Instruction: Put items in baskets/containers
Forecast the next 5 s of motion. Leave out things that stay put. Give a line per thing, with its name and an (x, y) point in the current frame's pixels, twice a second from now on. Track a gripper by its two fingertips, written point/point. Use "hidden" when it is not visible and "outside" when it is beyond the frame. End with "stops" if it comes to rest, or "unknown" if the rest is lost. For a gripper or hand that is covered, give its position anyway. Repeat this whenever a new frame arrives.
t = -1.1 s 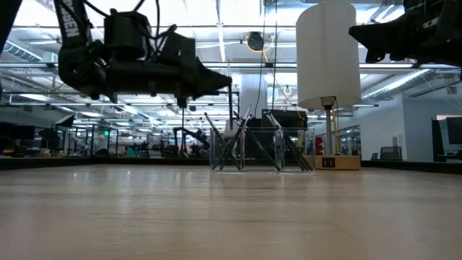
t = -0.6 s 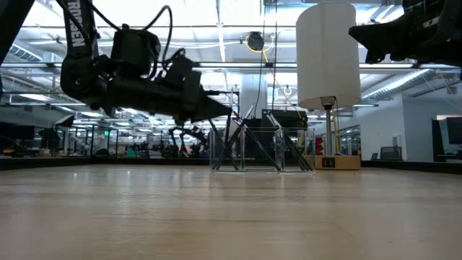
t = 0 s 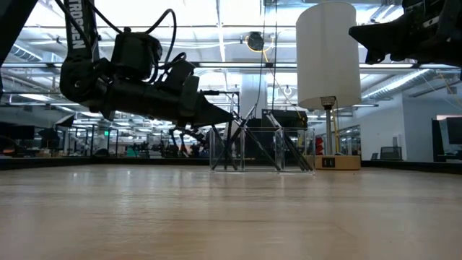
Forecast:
robot's left gripper: (231, 117)/(231, 117) (227, 125)/(230, 123) (209, 43)/(211, 39) (130, 22)/(130, 22) (117, 63)/(117, 63) (117, 72)/(117, 72) (118, 76)/(118, 75) (120, 71)/(118, 69) stops
robot's right gripper: (344, 39)/(344, 39) (344, 39)/(344, 39) (344, 42)/(344, 42) (352, 25)/(352, 25) (337, 72)/(337, 72) (336, 76)/(336, 76) stops

